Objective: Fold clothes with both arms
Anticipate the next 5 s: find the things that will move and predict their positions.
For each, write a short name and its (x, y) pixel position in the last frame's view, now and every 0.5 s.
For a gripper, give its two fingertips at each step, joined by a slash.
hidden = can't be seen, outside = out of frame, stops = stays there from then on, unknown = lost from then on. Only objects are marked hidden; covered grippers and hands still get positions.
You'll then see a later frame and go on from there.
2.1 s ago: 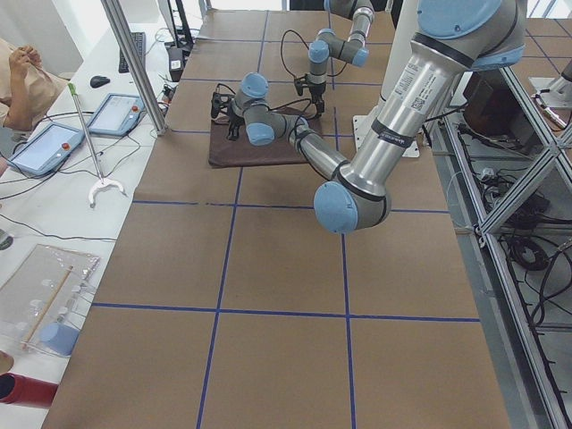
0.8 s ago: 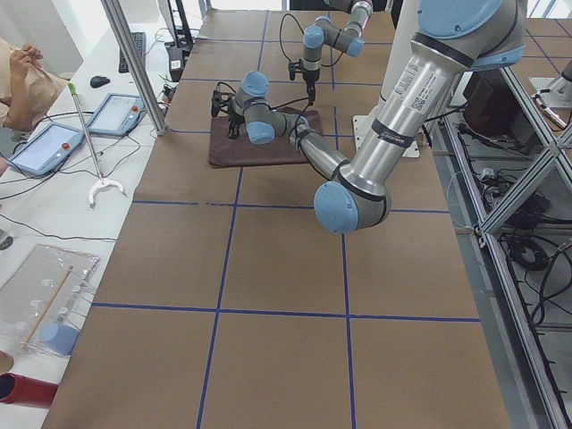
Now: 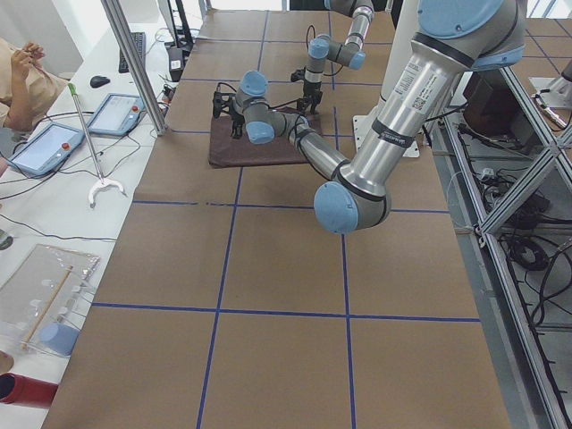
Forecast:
dark brown shirt: (266, 139) (266, 139) (266, 139) (268, 139) (273, 137) (278, 135) stops
robot's left gripper: (233, 136)/(234, 121) (235, 136)/(235, 120) (235, 136)/(235, 120) (235, 136)/(235, 120) (234, 136)/(235, 120) (251, 135)/(249, 119) (302, 137)/(296, 122) (330, 155)/(323, 142) (339, 158)/(333, 148) stops
robot's right gripper: (302, 118)/(312, 114) (302, 117)/(312, 112) (304, 117)/(314, 113) (308, 118)/(313, 115) (311, 116)/(311, 116) (315, 113)/(316, 113) (326, 109)/(326, 109) stops

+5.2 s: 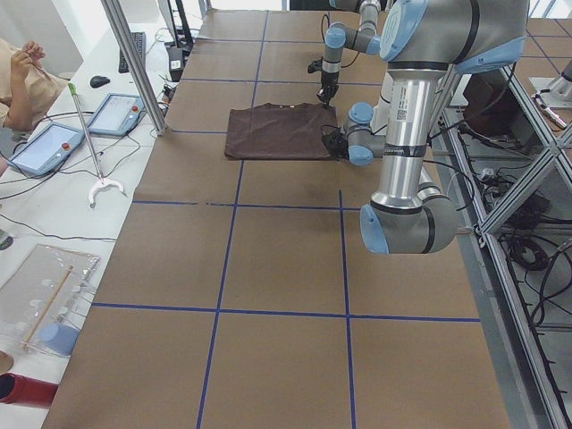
dark brown shirt: (282, 133) (280, 131) (279, 130) (275, 129) (269, 130) stops
robot's left gripper: (338, 156)/(336, 153) (339, 146)/(339, 146) (330, 127)/(330, 126) (288, 122)/(288, 122) (266, 131)/(266, 130) (225, 151)/(224, 146) (215, 154)/(214, 134) (225, 159)/(226, 139) (219, 193)/(228, 172) (188, 246)/(208, 225) (214, 284)/(227, 255)
robot's right gripper: (326, 109)/(326, 108) (327, 105)/(328, 104) (322, 91)/(322, 91) (288, 90)/(289, 90) (268, 95)/(269, 94) (231, 107)/(237, 105) (222, 90)/(235, 86) (236, 72)/(246, 67) (254, 39)/(260, 33) (267, 11)/(268, 3) (273, 5)/outside

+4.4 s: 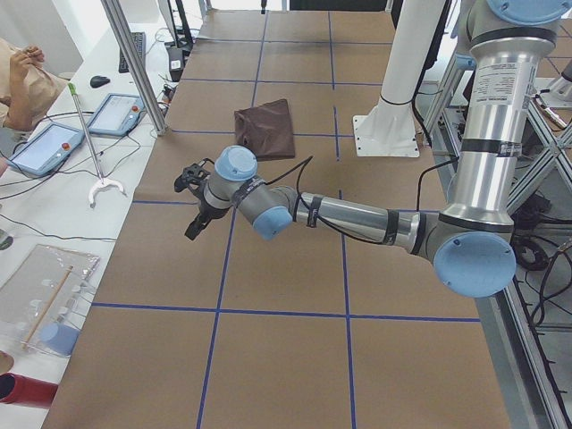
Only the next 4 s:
robot's left gripper: (192, 236)/(211, 215) (205, 277)/(220, 249) (230, 300)/(241, 269) (233, 303)/(244, 273) (227, 294)/(240, 266) (229, 296)/(240, 267) (231, 290)/(242, 261) (226, 285)/(237, 256) (227, 291)/(238, 261)
robot's right gripper: (265, 15)/(267, 8) (272, 5)/outside (275, 7)/outside (275, 11)/(275, 4) (274, 17)/(275, 10) (275, 17)/(275, 10) (278, 20)/(278, 13) stops

